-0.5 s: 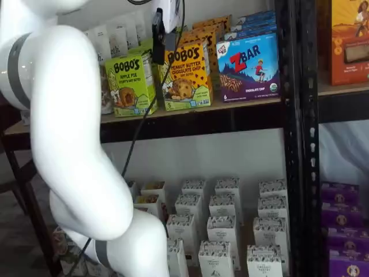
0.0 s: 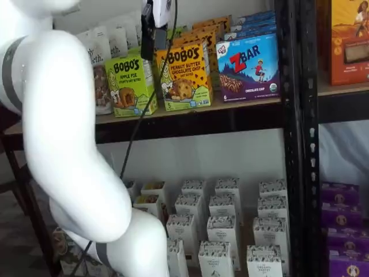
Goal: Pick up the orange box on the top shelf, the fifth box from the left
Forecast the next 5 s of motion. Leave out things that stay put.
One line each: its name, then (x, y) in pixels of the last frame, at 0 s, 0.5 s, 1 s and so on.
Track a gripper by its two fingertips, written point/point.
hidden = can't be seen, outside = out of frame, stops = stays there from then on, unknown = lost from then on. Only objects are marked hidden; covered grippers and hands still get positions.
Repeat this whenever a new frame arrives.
gripper: (148, 57)/(160, 47) (151, 57)/(163, 40) (159, 46)/(170, 26) (168, 41)/(177, 20) (175, 40)/(183, 20) (177, 43)/(185, 25) (178, 47)/(186, 33) (177, 53)/(185, 40) (174, 59)/(182, 49) (173, 66)/(181, 55) (173, 68)/(181, 57)

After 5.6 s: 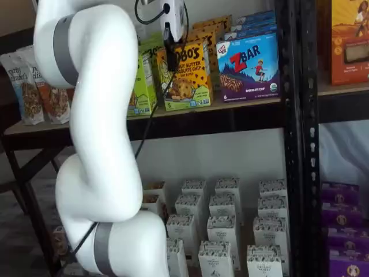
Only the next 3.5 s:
orange Bobo's peanut butter chocolate chip box: (185, 76) (185, 76) (184, 76) (183, 74) (181, 73) (174, 73) (166, 78) (163, 84)
gripper: (174, 68)/(180, 60) (174, 68)/(179, 60) (174, 68)/(178, 61) (174, 68)/(177, 63) (170, 64)/(173, 60) (162, 65)/(166, 61) (153, 69)/(158, 65) (148, 79)/(153, 74)

